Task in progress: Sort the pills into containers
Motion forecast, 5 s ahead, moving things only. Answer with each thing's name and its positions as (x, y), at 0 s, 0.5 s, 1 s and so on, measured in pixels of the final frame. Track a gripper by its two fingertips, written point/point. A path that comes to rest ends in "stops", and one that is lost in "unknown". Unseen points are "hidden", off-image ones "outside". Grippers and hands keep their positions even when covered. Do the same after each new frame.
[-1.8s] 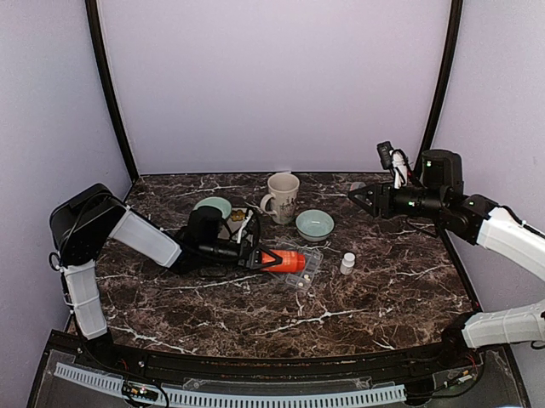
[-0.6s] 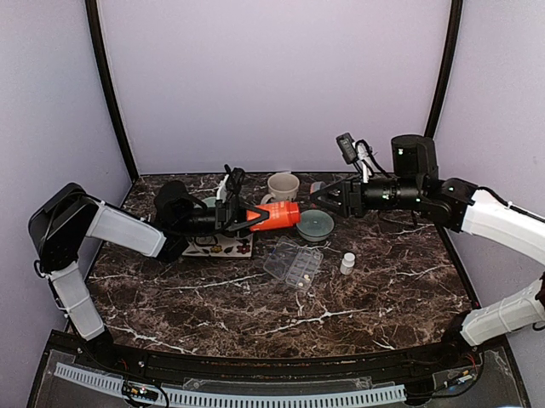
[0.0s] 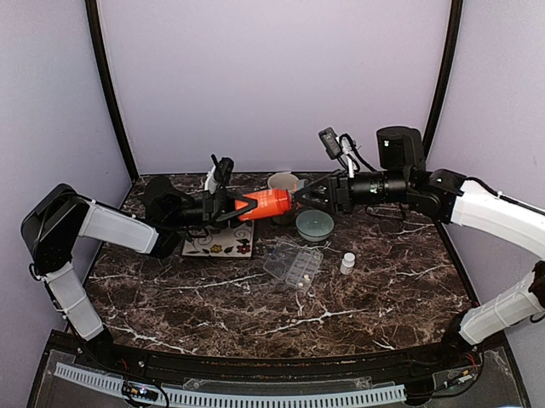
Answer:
orange pill bottle: (263, 204) (261, 204) (260, 204) (259, 203) (258, 202) (257, 196) (259, 195) (258, 192) (257, 184) (258, 180) (259, 178)
grey bottle cap: (301, 191) (296, 199) (292, 200) (288, 199) (285, 197) (284, 190) (285, 189) (284, 186) (284, 180) (286, 175) (287, 174)
robot's left gripper: (261, 210)/(255, 204) (259, 209)/(253, 203) (259, 209)/(252, 204) (259, 207)/(252, 202) (260, 208)/(252, 202) (261, 202)/(252, 196) (262, 200)/(256, 196) (260, 196)/(255, 194) (259, 188)/(254, 186) (260, 186)/(254, 184) (261, 181)/(256, 180)
robot's right gripper: (296, 196)/(303, 191) (291, 203)/(298, 197) (288, 206)/(294, 201) (284, 201)/(291, 196) (282, 201)/(288, 196) (280, 194)/(286, 190) (280, 192)/(287, 190) (278, 188)/(285, 190) (280, 174)/(284, 183) (280, 172)/(283, 181) (281, 170)/(285, 177)

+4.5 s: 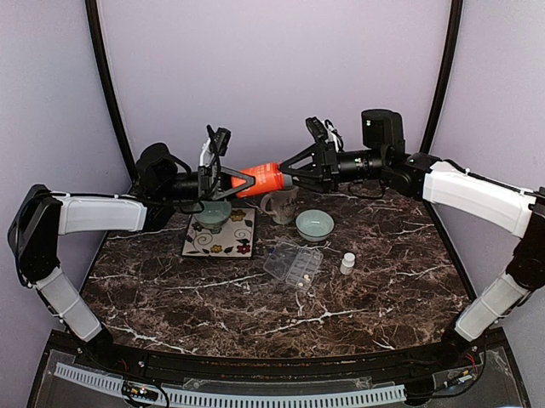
orange pill bottle: (258, 179) (259, 178) (260, 177) (260, 175) (260, 172) (262, 174) (268, 179) (272, 179) (272, 178) (270, 176) (275, 177)
grey bottle cap: (286, 175) (287, 174) (287, 173) (288, 171) (286, 167) (285, 166) (286, 169) (287, 168) (285, 166) (282, 164) (289, 165)
robot's left gripper: (260, 185)/(254, 183) (261, 181)/(256, 181) (264, 183)/(257, 180) (264, 182)/(257, 178) (259, 177)/(255, 178) (260, 175)/(266, 185) (258, 182)/(272, 198) (261, 178)/(279, 196) (260, 177)/(278, 193) (255, 175)/(275, 193) (262, 176)/(282, 194)
robot's right gripper: (280, 171)/(284, 180) (281, 170)/(285, 177) (281, 177)/(286, 177) (280, 176)/(285, 175) (275, 169)/(280, 176) (277, 160)/(281, 172) (274, 167)/(281, 179) (276, 164)/(284, 176) (275, 162)/(283, 173) (273, 159)/(281, 170) (268, 167)/(279, 180)

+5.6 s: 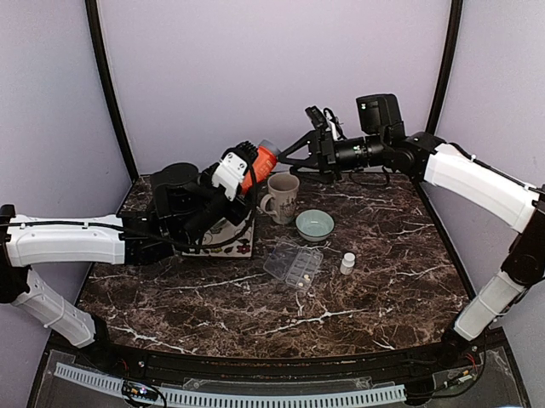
orange pill bottle: (258, 167) (249, 164) (258, 180) (263, 186) (264, 187) (263, 185) (263, 183) (263, 181) (264, 180) (268, 176) (272, 172)
grey bottle cap: (270, 149) (264, 148) (278, 166) (284, 173) (287, 176) (286, 174) (285, 171) (285, 169) (285, 168) (285, 162) (286, 158)
robot's left gripper: (242, 166)/(263, 182) (233, 168)/(247, 177) (260, 191)/(261, 193) (263, 195)/(259, 193) (265, 197)/(260, 194) (266, 195)/(260, 191) (266, 198)/(260, 194) (264, 189)/(262, 188) (265, 186)/(270, 193) (259, 183)/(273, 201) (261, 169)/(278, 186)
robot's right gripper: (279, 160)/(290, 172) (288, 166)/(300, 170) (292, 169)/(303, 167) (291, 170)/(301, 168) (289, 171)/(296, 171) (285, 175)/(292, 176) (283, 179)/(287, 180) (279, 170)/(284, 174) (279, 168)/(286, 176) (279, 172)/(286, 182) (280, 159)/(286, 166)

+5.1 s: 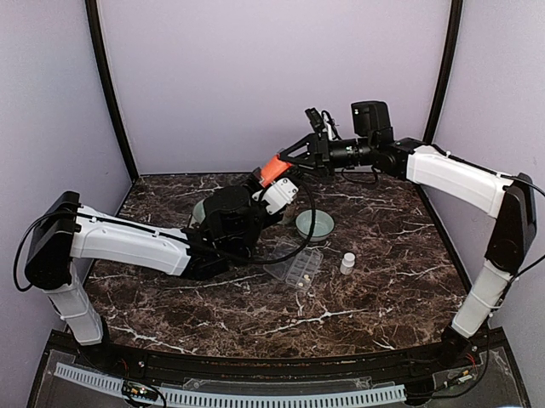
orange pill bottle: (272, 172) (271, 177) (271, 209) (287, 212) (340, 195) (378, 211) (381, 219) (380, 224) stops
grey bottle cap: (286, 158) (285, 166) (288, 190) (298, 195) (348, 180) (381, 196) (384, 204) (384, 209) stops
robot's left gripper: (261, 169)/(278, 186) (260, 173)/(276, 192) (263, 160)/(290, 193) (233, 152)/(260, 171) (217, 176)/(237, 180) (232, 204)/(245, 203) (230, 232)/(242, 229) (230, 235)/(242, 232) (231, 236)/(243, 233) (231, 233)/(244, 231) (230, 231)/(243, 228)
robot's right gripper: (280, 159)/(286, 166) (281, 163)/(287, 172) (277, 189)/(286, 197) (290, 193)/(303, 197) (344, 177)/(360, 178) (375, 195)/(392, 194) (377, 206)/(393, 205) (375, 210)/(391, 210) (375, 210)/(391, 210) (373, 211)/(394, 210) (377, 196)/(400, 197)

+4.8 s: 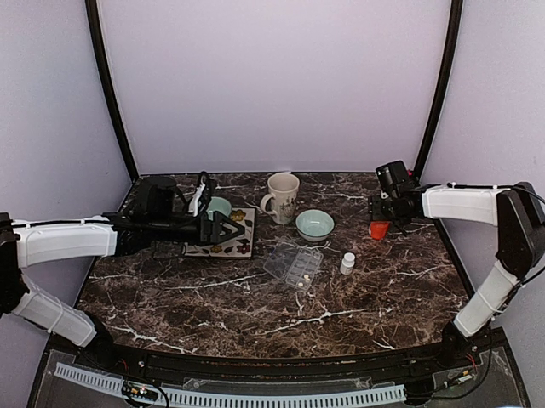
robot's left gripper: (231, 233)/(243, 230) (228, 227)/(241, 225) (224, 219)/(241, 218) (224, 217)/(240, 217) (224, 218)/(240, 219) (224, 222)/(240, 223) (224, 225)/(239, 226) (225, 226)/(239, 227) (225, 225)/(239, 227) (226, 228)/(240, 229) (227, 230)/(242, 232)
robot's right gripper: (373, 208)/(396, 207) (382, 177)/(408, 177) (383, 115)/(418, 120) (373, 118)/(397, 120) (343, 194)/(365, 192) (336, 237)/(357, 235) (337, 254)/(358, 252) (336, 259)/(356, 256) (338, 260)/(357, 257) (340, 261)/(356, 258) (343, 268)/(357, 265)

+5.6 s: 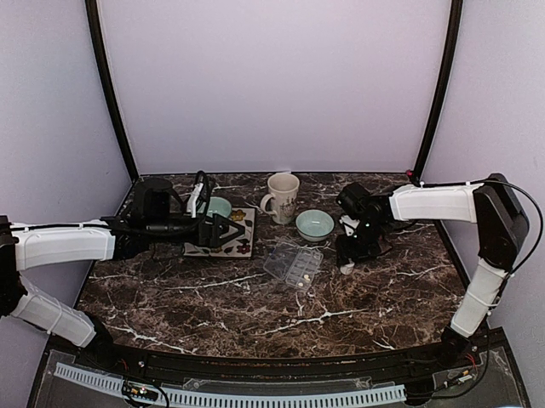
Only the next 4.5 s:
small white pill bottle: (347, 263) (347, 263) (347, 263) (347, 263) (344, 257) (319, 218) (287, 201) (270, 189) (267, 188) (263, 188)
robot's left gripper: (229, 228)/(243, 230) (230, 228)/(245, 230) (231, 226)/(246, 228) (231, 226)/(246, 228) (231, 226)/(246, 229) (242, 227)/(250, 227) (251, 215)/(251, 210) (256, 206)/(253, 200) (257, 195)/(252, 188) (256, 191)/(251, 184)
robot's right gripper: (339, 263)/(355, 261) (339, 262)/(355, 260) (341, 262)/(354, 260) (343, 263)/(353, 261) (340, 258)/(350, 257) (314, 214)/(323, 216) (286, 196)/(292, 200) (270, 184)/(275, 189) (267, 182)/(271, 187) (263, 183)/(267, 188)

